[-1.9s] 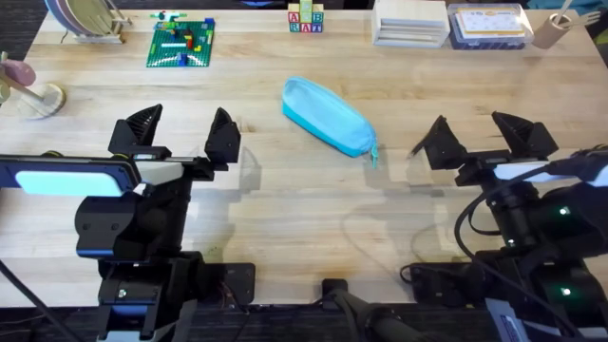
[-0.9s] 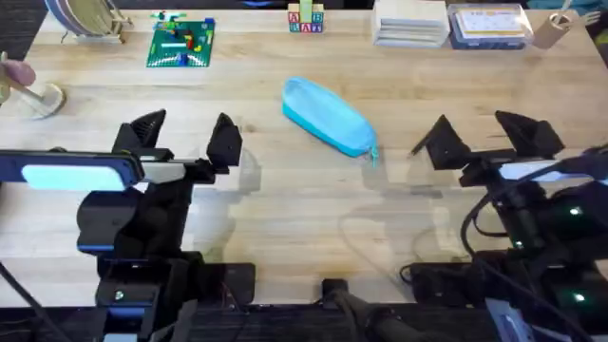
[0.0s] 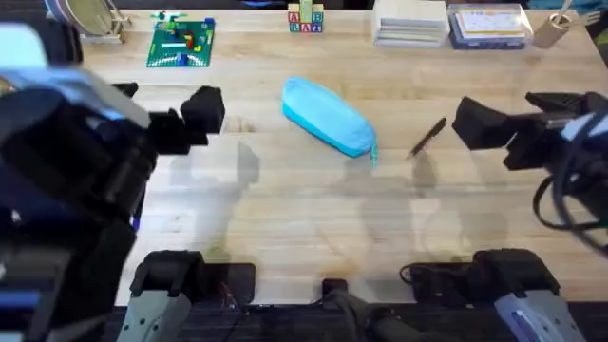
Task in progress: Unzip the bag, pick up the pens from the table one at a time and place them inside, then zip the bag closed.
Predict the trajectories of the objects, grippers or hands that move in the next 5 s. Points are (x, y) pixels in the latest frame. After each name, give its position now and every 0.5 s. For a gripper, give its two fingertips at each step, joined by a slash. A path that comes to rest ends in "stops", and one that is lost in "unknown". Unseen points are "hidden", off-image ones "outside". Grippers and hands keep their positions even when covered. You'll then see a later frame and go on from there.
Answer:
robot's left gripper: (137, 85)/(200, 85) (148, 70)/(207, 71) (152, 56)/(210, 57) (152, 55)/(210, 57) (180, 47)/(233, 65) (204, 19)/(249, 48) (232, 7)/(267, 41) (278, 16)/(287, 68) (291, 18)/(295, 69) (284, 13)/(280, 60) (305, 35)/(294, 78)
robot's right gripper: (470, 95)/(531, 92) (465, 86)/(524, 83) (447, 103)/(499, 102) stops

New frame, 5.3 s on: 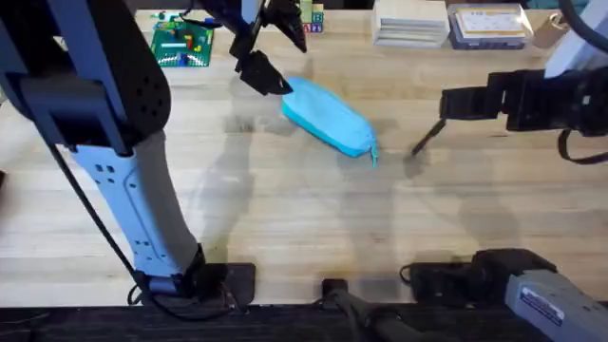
robot's left gripper: (307, 48)/(297, 86) (306, 42)/(296, 82) (303, 50)/(293, 88) (302, 60)/(293, 96) (303, 59)/(293, 95) (307, 70)/(297, 104) (307, 70)/(297, 104) (302, 86)/(302, 86) stops
robot's right gripper: (445, 104)/(497, 102) (445, 105)/(497, 103) (445, 105)/(497, 103) (445, 105)/(497, 103) (445, 105)/(497, 103) (445, 105)/(497, 103) (445, 105)/(497, 103) (445, 105)/(497, 103) (440, 115)/(490, 113) (414, 133)/(455, 131) (399, 145)/(434, 143)

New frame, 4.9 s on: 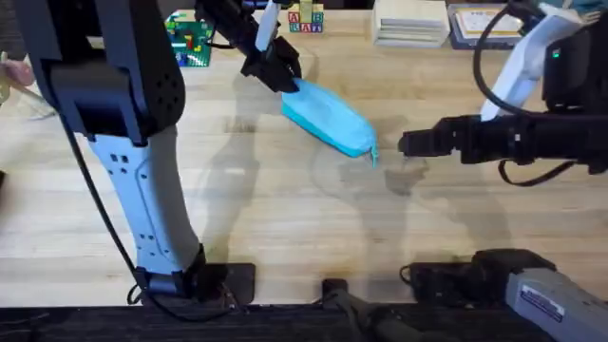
robot's right gripper: (401, 144)/(437, 141) (382, 156)/(413, 150) (370, 152)/(399, 141) (365, 151)/(393, 140) (361, 152)/(386, 142) (368, 150)/(379, 145) (373, 148)/(373, 148) (373, 148)/(373, 148) (378, 130)/(378, 130) (375, 121)/(375, 121) (361, 105)/(361, 105)

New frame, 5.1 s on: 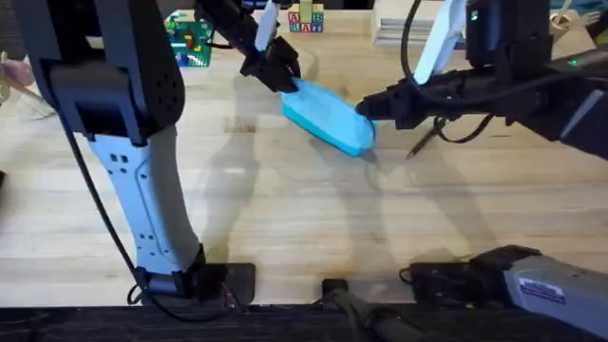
robot's left gripper: (302, 86)/(302, 87) (302, 86)/(302, 87) (302, 86)/(302, 86) (302, 86)/(302, 86) (302, 86)/(302, 87) (302, 86)/(302, 86) (302, 86)/(302, 86) (302, 87)/(302, 87) (302, 87)/(302, 87) (302, 87)/(302, 87) (307, 70)/(297, 104)
robot's right gripper: (358, 105)/(358, 105) (338, 97)/(338, 97) (320, 83)/(320, 83) (306, 74)/(306, 74) (300, 72)/(300, 72) (294, 69)/(295, 69) (295, 70)/(295, 70) (281, 80)/(311, 75) (295, 75)/(327, 64) (320, 89)/(353, 75) (344, 101)/(381, 82)

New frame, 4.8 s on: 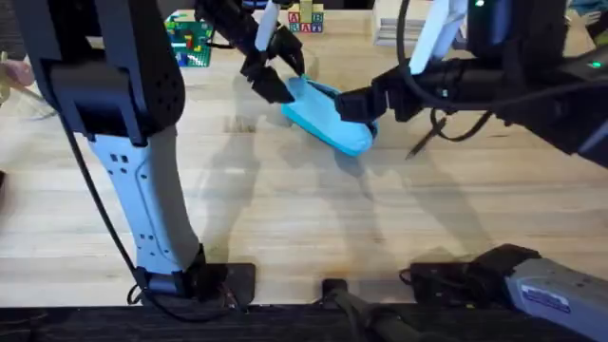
robot's left gripper: (306, 76)/(299, 97) (307, 69)/(297, 103) (301, 73)/(290, 107) (289, 55)/(277, 97) (273, 45)/(277, 86) (260, 45)/(283, 72) (256, 77)/(284, 101) (239, 89)/(274, 114) (214, 98)/(257, 123) stops
robot's right gripper: (336, 98)/(372, 80) (352, 99)/(391, 76) (360, 104)/(400, 81) (360, 106)/(400, 82) (360, 107)/(400, 82) (360, 107)/(400, 82) (369, 110)/(394, 95) (382, 103)/(382, 103) (370, 125)/(370, 125) (368, 123)/(368, 123) (359, 123)/(359, 123)

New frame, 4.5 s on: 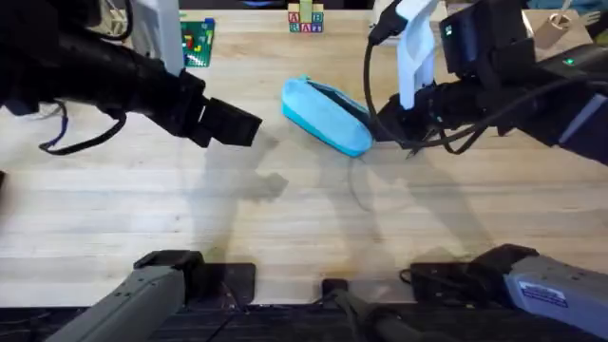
robot's right gripper: (368, 123)/(368, 123) (359, 123)/(359, 123) (351, 133)/(362, 121) (343, 141)/(368, 113) (345, 122)/(375, 93) (370, 103)/(414, 90) (431, 111)/(487, 119) (438, 116)/(496, 128) (435, 100)/(484, 128) (430, 109)/(468, 140) (418, 120)/(452, 148)

